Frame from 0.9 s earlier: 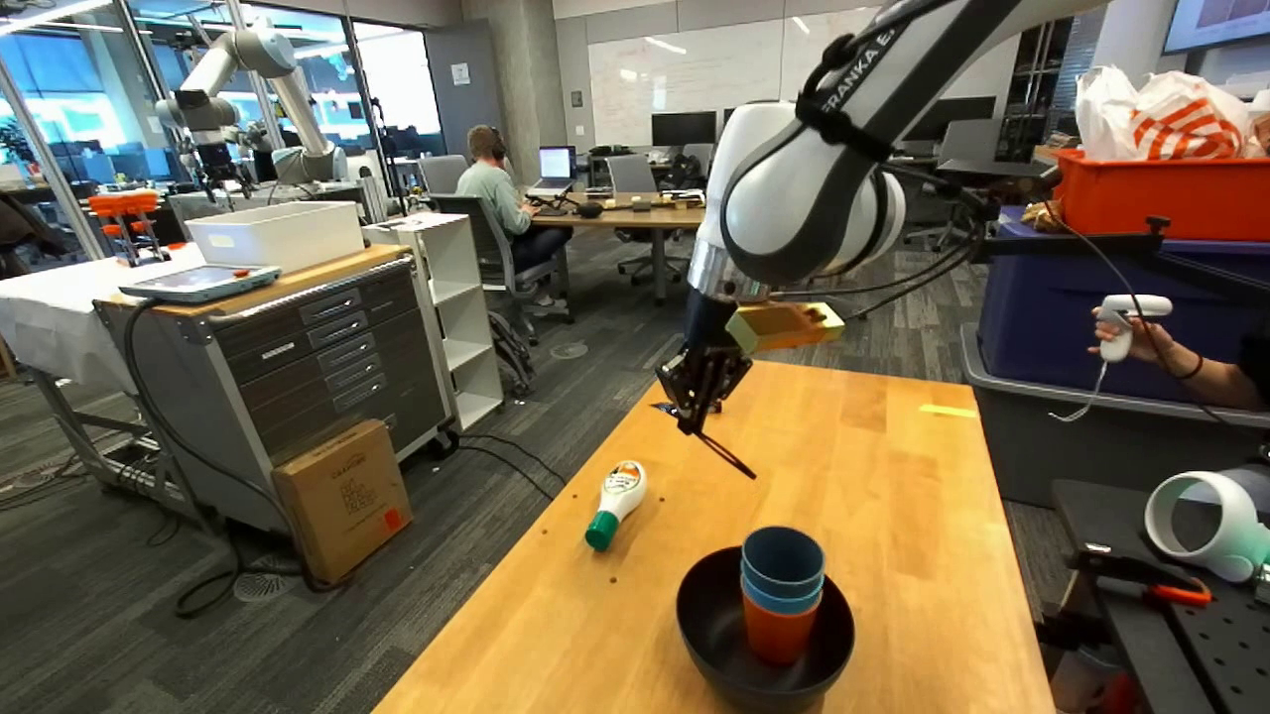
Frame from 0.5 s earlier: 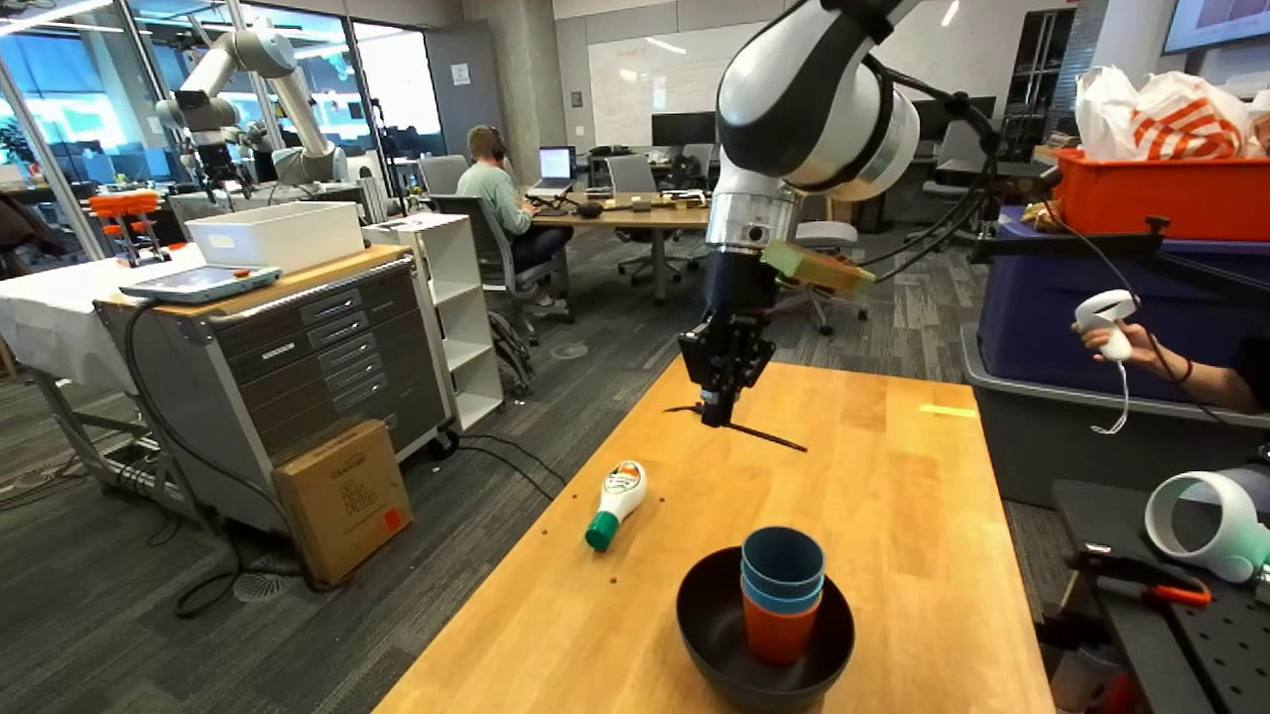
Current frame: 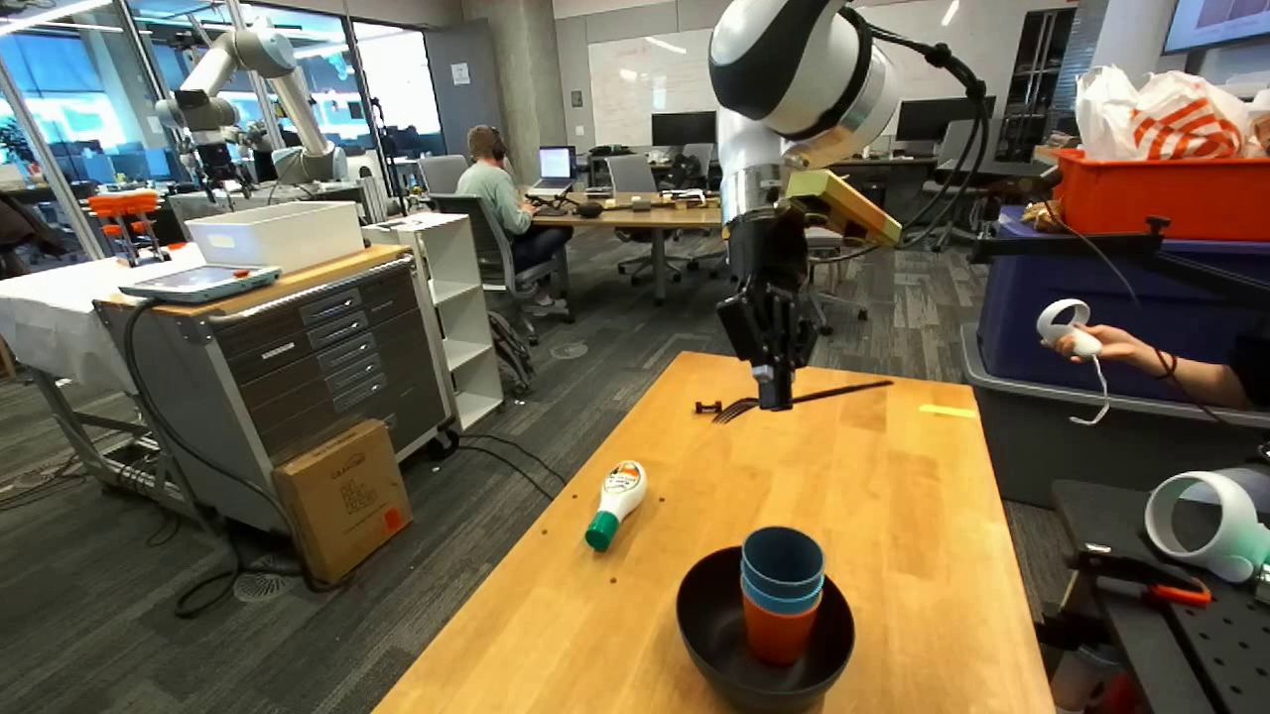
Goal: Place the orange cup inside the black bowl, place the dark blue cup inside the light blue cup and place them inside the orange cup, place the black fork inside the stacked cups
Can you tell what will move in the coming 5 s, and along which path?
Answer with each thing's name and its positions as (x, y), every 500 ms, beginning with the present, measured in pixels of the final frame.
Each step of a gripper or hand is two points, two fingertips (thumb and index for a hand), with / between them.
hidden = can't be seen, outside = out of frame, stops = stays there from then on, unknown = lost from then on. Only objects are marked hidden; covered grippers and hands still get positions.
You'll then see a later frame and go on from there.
black plastic fork: (800, 399) (833, 365) (813, 377) (801, 394) (810, 415) (819, 437) (811, 449) (804, 472) (795, 510) (790, 523) (783, 532)
human operator's hand: (1083, 329)/(1054, 345) (1065, 359)/(1046, 375) (1060, 381)/(1042, 399) (1061, 399)/(1043, 419) (1072, 413)/(1051, 433) (1083, 427)/(1059, 447) (1081, 433)/(1054, 452) (1079, 436)/(1052, 458) (1079, 434)/(1051, 454) (1077, 417)/(1043, 435) (1078, 393)/(1043, 411)
gripper: (782, 413)/(775, 412) (825, 387)/(817, 384) (818, 403)/(807, 400) (800, 419)/(789, 416) (819, 434)/(807, 432) (831, 463)/(819, 462) (825, 480)/(813, 479) (815, 494)/(803, 494) (824, 507)/(790, 505) (843, 501)/(758, 497) (834, 488)/(747, 483)

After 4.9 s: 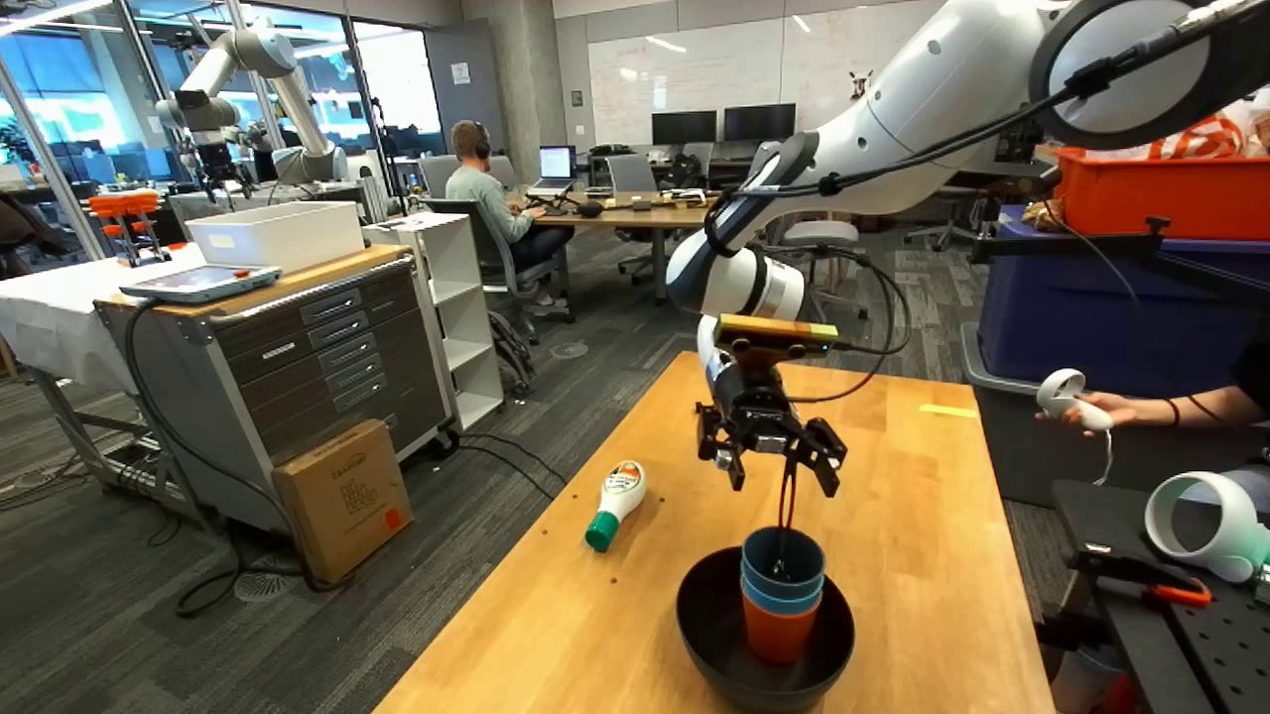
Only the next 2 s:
human operator's hand: (1076, 397)/(1040, 415) (1095, 369)/(1068, 386) (1172, 313)/(1127, 308) (1230, 299)/(1203, 303) outside
gripper: (836, 492)/(749, 487) (826, 465)/(743, 458) (837, 428)/(769, 441) (856, 361)/(809, 389) (883, 347)/(854, 385)

